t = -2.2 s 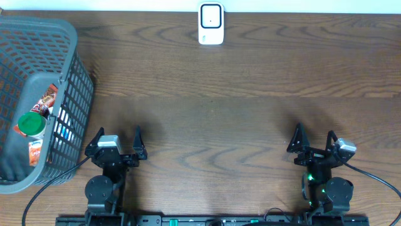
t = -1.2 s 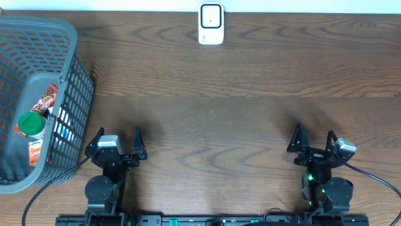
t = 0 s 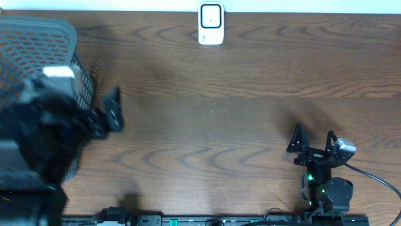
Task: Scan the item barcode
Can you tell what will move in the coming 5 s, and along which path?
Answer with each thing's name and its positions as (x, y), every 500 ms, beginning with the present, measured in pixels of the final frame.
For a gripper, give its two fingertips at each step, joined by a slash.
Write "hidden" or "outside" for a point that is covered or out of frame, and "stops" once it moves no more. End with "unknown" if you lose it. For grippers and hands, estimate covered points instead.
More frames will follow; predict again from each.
left gripper: (28, 82)/(118, 87) (2, 53)/(58, 52) outside outside outside (26, 132)/(40, 109) (24, 128)/(37, 105) (26, 129)/(39, 105) (28, 131)/(41, 108) (27, 133)/(39, 109) (24, 130)/(35, 106)

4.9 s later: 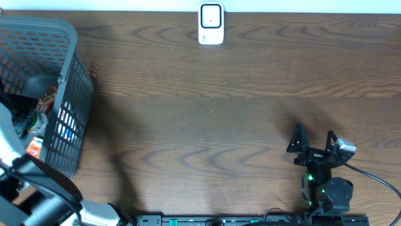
white jar with green lid: (33, 124) (36, 99) (97, 86) (163, 92) (189, 105) (203, 113) (202, 113) (202, 115) (199, 116) stops
left gripper: (26, 134)/(38, 110) (29, 113)/(39, 88) (92, 100)/(99, 72) (157, 103)/(168, 79) (180, 114)/(200, 98) (193, 122)/(217, 112) (193, 124)/(214, 115) (191, 124)/(216, 110) (129, 89)/(175, 80) (26, 68)/(74, 64) (12, 111)/(30, 94)

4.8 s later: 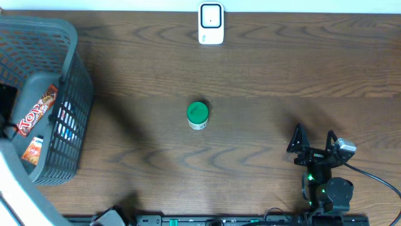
white and blue Panadol box: (66, 122) (66, 122) (65, 123) (64, 124) (63, 125) (62, 125) (75, 119) (96, 107) (118, 96) (177, 93) (236, 118)
left gripper: (0, 110)/(15, 93) (30, 113)/(53, 95) (38, 119)/(56, 102) (45, 124)/(59, 107) (50, 127)/(63, 112) (52, 126)/(63, 114) (67, 122)/(77, 109) (90, 116)/(102, 101) (113, 110)/(127, 93) (169, 100)/(187, 94) (232, 124)/(248, 113)

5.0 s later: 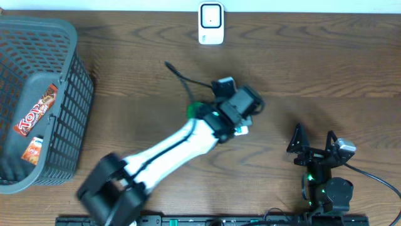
left gripper: (232, 124)/(248, 113) (233, 130)/(244, 116) (234, 129)/(257, 113) (196, 124)/(224, 110) (104, 127)/(125, 110) (11, 131)/(26, 110) (19, 138)/(33, 119) (26, 157)/(41, 136) (28, 158)/(42, 137) (28, 158)/(42, 140) (30, 157)/(41, 142)

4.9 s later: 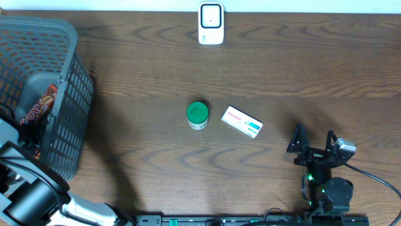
small orange packet: (34, 151) (34, 149) (56, 125) (88, 107) (151, 112) (161, 117) (165, 119) stops
left gripper: (29, 157)/(41, 142) (30, 156)/(40, 142) (52, 135)/(59, 116) (86, 119)/(89, 97) (149, 121)/(152, 101) (150, 123)/(172, 109) (109, 119)/(133, 105) (41, 111)/(54, 93) (3, 107)/(11, 86) (11, 108)/(23, 85) (36, 114)/(41, 95)

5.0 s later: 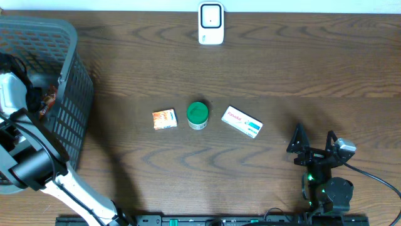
red Top chocolate bar: (36, 110) (38, 111) (35, 106) (33, 100) (73, 103) (166, 119) (234, 138) (260, 137) (262, 141) (264, 145) (264, 145)
left gripper: (36, 114)/(41, 95) (43, 116)/(39, 105) (33, 110)/(30, 100) (23, 105)/(21, 95) (62, 106)/(64, 94) (161, 110)/(163, 99) (241, 126)/(240, 118) (261, 112)/(262, 107) (242, 107)/(249, 92) (202, 86)/(224, 71) (91, 23)/(153, 37)
right gripper: (300, 124)/(331, 131) (300, 124)/(331, 131) (300, 124)/(331, 131) (300, 124)/(331, 131) (300, 124)/(331, 131) (300, 124)/(331, 131) (300, 124)/(331, 131) (300, 124)/(331, 131) (300, 124)/(331, 131) (295, 125)/(326, 131) (281, 133)/(310, 130)

